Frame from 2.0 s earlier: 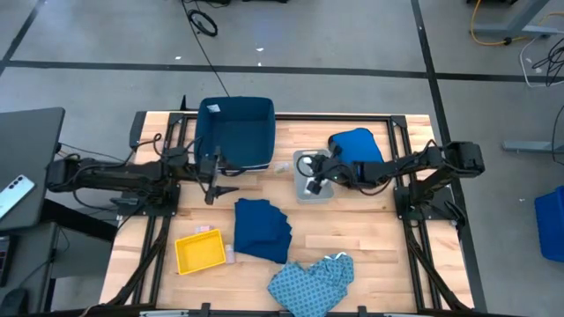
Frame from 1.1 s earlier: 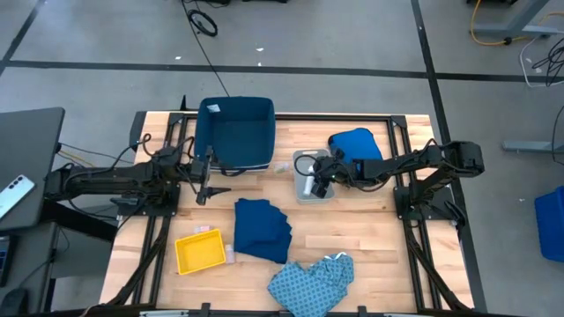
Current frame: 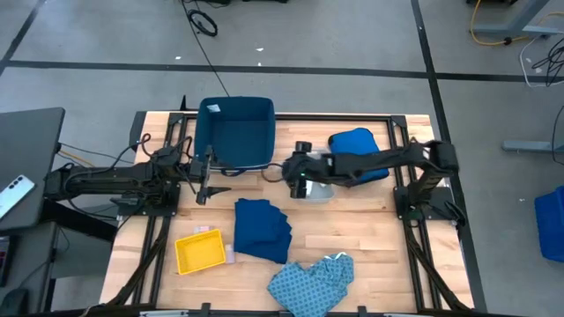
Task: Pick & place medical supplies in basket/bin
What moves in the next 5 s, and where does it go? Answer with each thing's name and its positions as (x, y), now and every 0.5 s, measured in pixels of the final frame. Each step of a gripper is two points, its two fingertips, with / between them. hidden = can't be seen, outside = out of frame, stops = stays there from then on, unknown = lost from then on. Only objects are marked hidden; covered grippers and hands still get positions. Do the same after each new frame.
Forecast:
robot's right gripper: (284, 173)/(286, 160) (282, 174)/(282, 162) (280, 175)/(280, 161) (286, 176)/(286, 163) (272, 176)/(271, 162) (279, 178)/(279, 166) (279, 176)/(278, 162) (280, 179)/(279, 169) (281, 185)/(281, 184) (284, 183)/(283, 173) (288, 174)/(286, 162)

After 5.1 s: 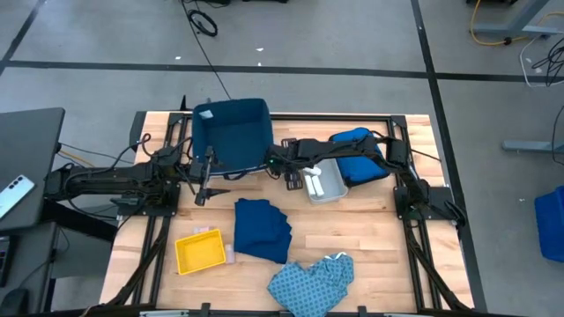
clear-wrapped bandage roll: hidden hidden hidden hidden hidden hidden hidden hidden (241, 221) (222, 238) (214, 234)
robot's left gripper: (235, 170)/(231, 191) (235, 170)/(231, 191) (235, 171)/(231, 192) (235, 171)/(231, 191) (235, 171)/(231, 191) (235, 171)/(231, 191) (235, 171)/(231, 191) (235, 171)/(231, 191) (232, 170)/(228, 190) (217, 163)/(214, 184) (217, 168)/(214, 188)
robot's right gripper: (288, 171)/(287, 159) (286, 174)/(285, 162) (281, 173)/(280, 161) (280, 175)/(279, 163) (283, 179)/(282, 167) (282, 179)/(282, 175) (282, 187)/(282, 182) (274, 195)/(274, 190) (239, 223)/(237, 218) (223, 240)/(221, 235) (214, 237)/(212, 232)

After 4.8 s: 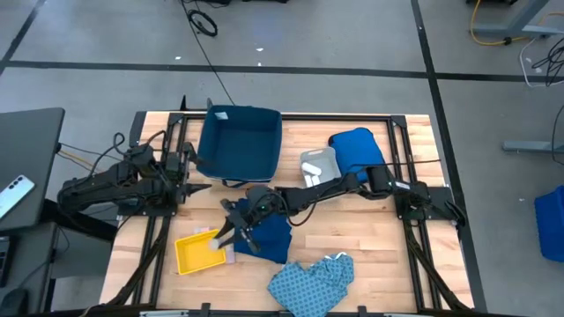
clear-wrapped bandage roll: (214, 244) (215, 219) (216, 192) (215, 185) (212, 188) (211, 188) (210, 188) (210, 187) (211, 187) (215, 188) (217, 191)
robot's left gripper: (216, 164)/(213, 185) (222, 172)/(218, 191) (219, 172)/(214, 191) (219, 175)/(212, 195) (220, 174)/(216, 193) (221, 181)/(216, 196) (225, 181)/(222, 193) (225, 181)/(223, 191) (226, 182)/(223, 192) (228, 186)/(225, 195) (230, 188)/(227, 198)
robot's right gripper: (217, 243)/(215, 239) (214, 226)/(212, 221) (220, 184)/(221, 179) (216, 189)/(216, 184) (212, 191)/(212, 186) (211, 193)/(211, 188) (211, 193)/(211, 188) (212, 194)/(212, 188) (213, 192)/(214, 178) (232, 190)/(233, 175) (242, 213)/(239, 199)

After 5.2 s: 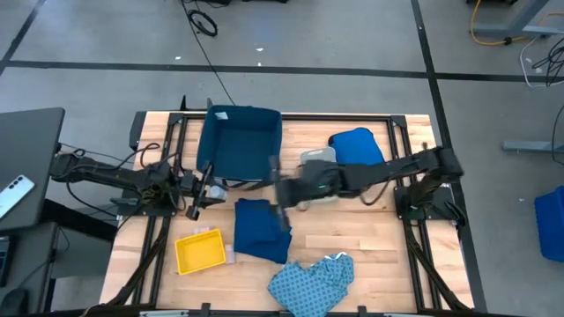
clear-wrapped bandage roll: (218, 192) (219, 192) (225, 196) (224, 210) (215, 227) (204, 247) (206, 254) (207, 261) (209, 262) stops
robot's left gripper: (229, 190)/(226, 200) (230, 189)/(227, 198) (236, 194)/(234, 204) (233, 209)/(231, 218) (221, 227)/(219, 236) (207, 250)/(203, 258) (203, 252)/(200, 260) (203, 256)/(198, 268) (207, 267)/(199, 278) (213, 255)/(206, 268) (205, 224)/(204, 237)
robot's right gripper: (246, 205)/(244, 190) (294, 199)/(294, 187) (312, 204)/(312, 192) stops

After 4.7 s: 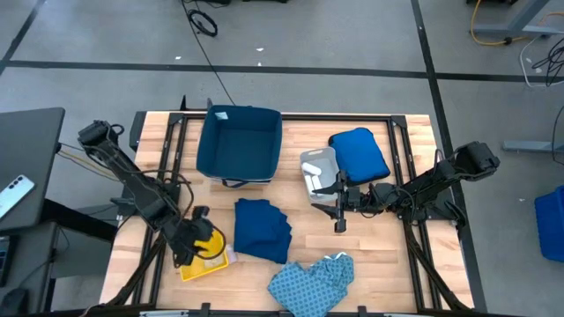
yellow plastic tray: (202, 257) (203, 262) (205, 266) (205, 269) (205, 269) (205, 269) (205, 269) (205, 269) (205, 269) (205, 269) (202, 259)
robot's left gripper: (214, 239)/(209, 252) (204, 222)/(203, 236) (210, 237)/(206, 250) (207, 227)/(206, 240) (206, 227)/(205, 240) (207, 230)/(207, 239) (208, 226)/(207, 235) (210, 258)/(206, 268) (207, 262)/(203, 272) (210, 257)/(203, 275) (207, 250)/(201, 267)

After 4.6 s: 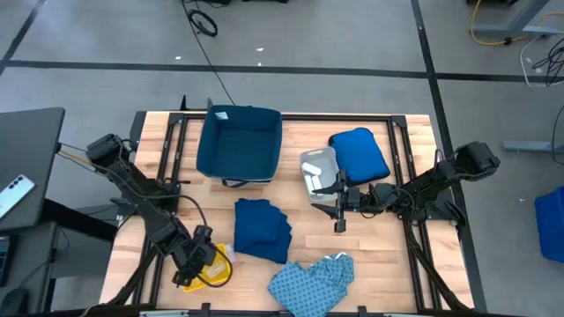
yellow plastic tray: (205, 269) (201, 256) (197, 244) (193, 240) stops
robot's left gripper: (210, 256)/(202, 274) (204, 245)/(199, 262) (192, 229)/(188, 246) (224, 243)/(221, 261) (234, 245)/(238, 259) (238, 262)/(245, 273) (229, 258)/(239, 267) (225, 257)/(237, 265) (226, 259)/(235, 269) (231, 263)/(237, 275) (233, 252)/(229, 268)

